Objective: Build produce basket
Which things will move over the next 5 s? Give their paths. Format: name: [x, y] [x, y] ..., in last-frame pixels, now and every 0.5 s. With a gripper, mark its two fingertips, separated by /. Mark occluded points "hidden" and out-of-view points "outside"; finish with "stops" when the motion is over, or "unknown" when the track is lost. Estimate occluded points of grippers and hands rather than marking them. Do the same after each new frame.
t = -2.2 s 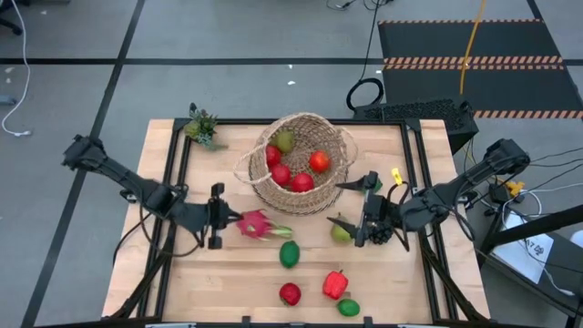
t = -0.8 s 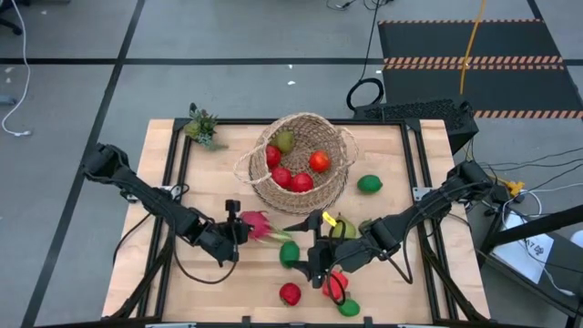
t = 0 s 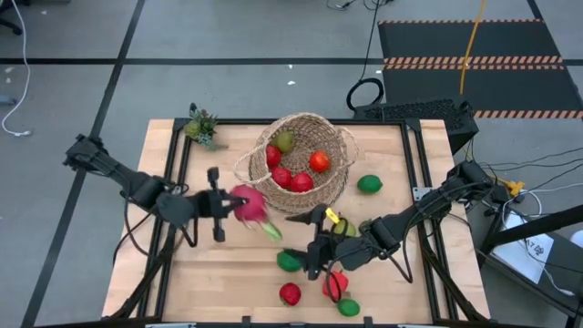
pink dragon fruit: [251, 207] [251, 199] [251, 198] [251, 198] [251, 197] [249, 199] [247, 203] [255, 199] [271, 189] [289, 220] [295, 235]
robot's left gripper: [250, 200]/[250, 201] [249, 189]/[249, 190] [249, 187]/[249, 188] [249, 187]/[249, 188] [249, 187]/[250, 188] [249, 186]/[250, 188] [249, 189]/[250, 198] [241, 195]/[242, 215] [227, 187]/[230, 207] stops
robot's right gripper: [284, 249]/[286, 219] [279, 241]/[286, 210] [272, 233]/[278, 208] [269, 231]/[273, 209] [270, 226]/[275, 207] [273, 218]/[273, 215] [273, 216]/[273, 215] [277, 212]/[277, 211] [301, 197]/[301, 196] [321, 210]/[321, 210] [325, 221]/[325, 220]

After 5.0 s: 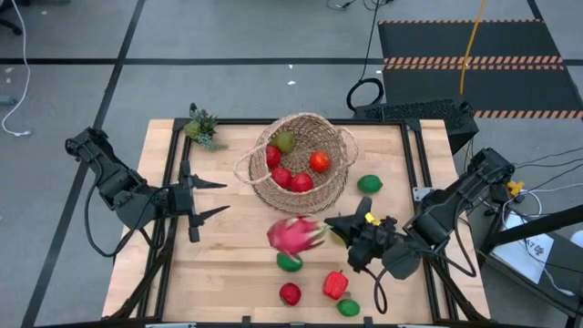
pink dragon fruit: [295, 235] [299, 243] [296, 247] [296, 248] [292, 248] [284, 217] [275, 169] [278, 144] [287, 138] [288, 142] [292, 144]
robot's right gripper: [325, 221]/[325, 220] [326, 229]/[326, 229] [322, 233]/[322, 233] [322, 233]/[322, 233] [321, 232]/[321, 232] [316, 212]/[317, 211] [317, 162]/[317, 161] [309, 143]/[309, 142] [316, 135]/[316, 134] [309, 140]/[310, 139] [313, 141]/[313, 140]

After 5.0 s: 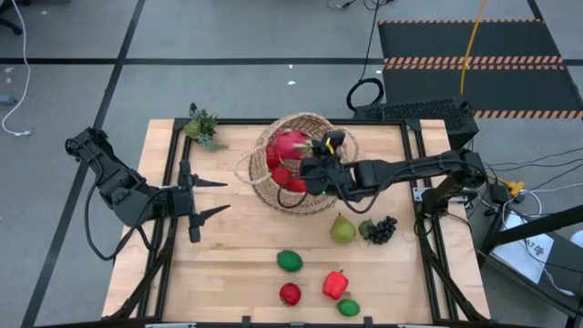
pink dragon fruit: [292, 144] [299, 144] [304, 151] [308, 160] [312, 169] stops
robot's left gripper: [229, 185]/[231, 205] [229, 185]/[231, 205] [229, 185]/[231, 205] [229, 185]/[231, 205] [230, 186]/[232, 206] [243, 193]/[244, 213] [259, 203]/[257, 222] [279, 236]/[272, 253] [279, 263]/[272, 279] [282, 272]/[275, 288] [286, 269]/[278, 289]
robot's right gripper: [313, 141]/[313, 140] [313, 143]/[313, 141] [311, 146]/[314, 137] [306, 165]/[311, 152] [317, 223]/[321, 208] [324, 233]/[328, 217] [327, 231]/[331, 215] [324, 240]/[327, 223] [325, 248]/[327, 232] stops

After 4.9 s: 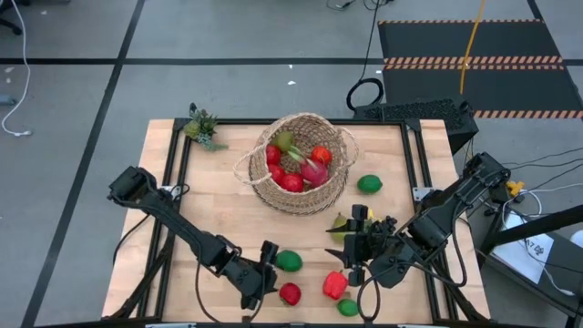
dark red apple: [290, 293] [290, 293] [290, 293] [290, 293] [290, 293] [290, 293] [291, 294] [291, 294] [290, 288] [286, 264] [282, 239]
robot's left gripper: [285, 271]/[277, 289] [285, 274]/[276, 295] [283, 282]/[273, 301] [285, 291]/[276, 303] [296, 282]/[283, 303] [295, 285]/[281, 306] [295, 283]/[281, 303] [296, 285]/[284, 301] [295, 286]/[285, 300] [292, 268]/[282, 284] [284, 231]/[278, 247]
robot's right gripper: [325, 248]/[326, 231] [325, 249]/[326, 233] [328, 276]/[326, 260] stops

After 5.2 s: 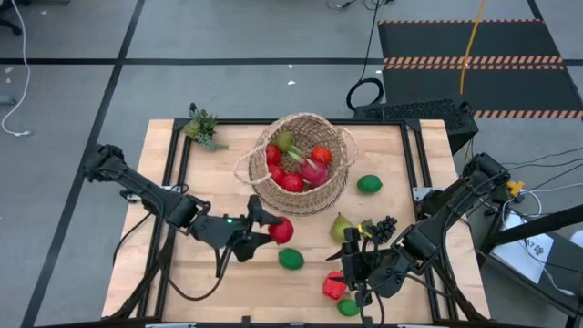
dark red apple: [281, 230] [283, 228] [285, 227] [286, 226] [285, 227] [285, 228] [285, 229] [286, 229] [286, 229] [288, 211] [291, 171]
robot's left gripper: [283, 223]/[277, 238] [287, 225]/[281, 232] [288, 227]/[282, 228] [288, 225]/[282, 229] [288, 222]/[282, 232] [287, 218]/[283, 236] [285, 216]/[285, 239] [285, 216]/[285, 239] [285, 216]/[285, 239] [290, 209]/[291, 233] [285, 159]/[293, 180]

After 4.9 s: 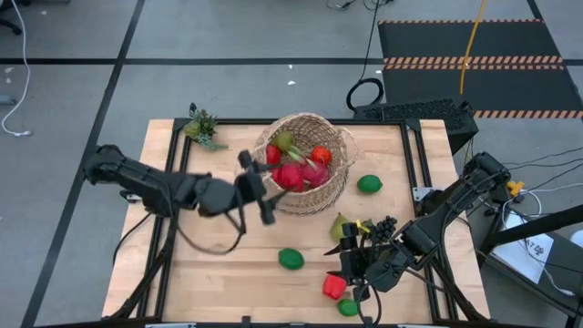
dark red apple: [290, 177] [295, 148] [296, 145] [291, 159] [290, 161] stops
robot's left gripper: [284, 165]/[293, 187] [290, 139]/[297, 156] [290, 136]/[297, 151] [291, 134]/[300, 156] [272, 145]/[278, 167] [253, 183]/[255, 201] [251, 203]/[252, 221] stops
robot's right gripper: [327, 271]/[325, 255] [328, 266]/[326, 250] [329, 264]/[328, 248] [329, 264]/[328, 248] [328, 268]/[328, 253] [332, 285]/[329, 266] [333, 300]/[324, 271] [339, 301]/[321, 279] [342, 296]/[324, 275] [339, 291]/[323, 274] [332, 294]/[320, 277]

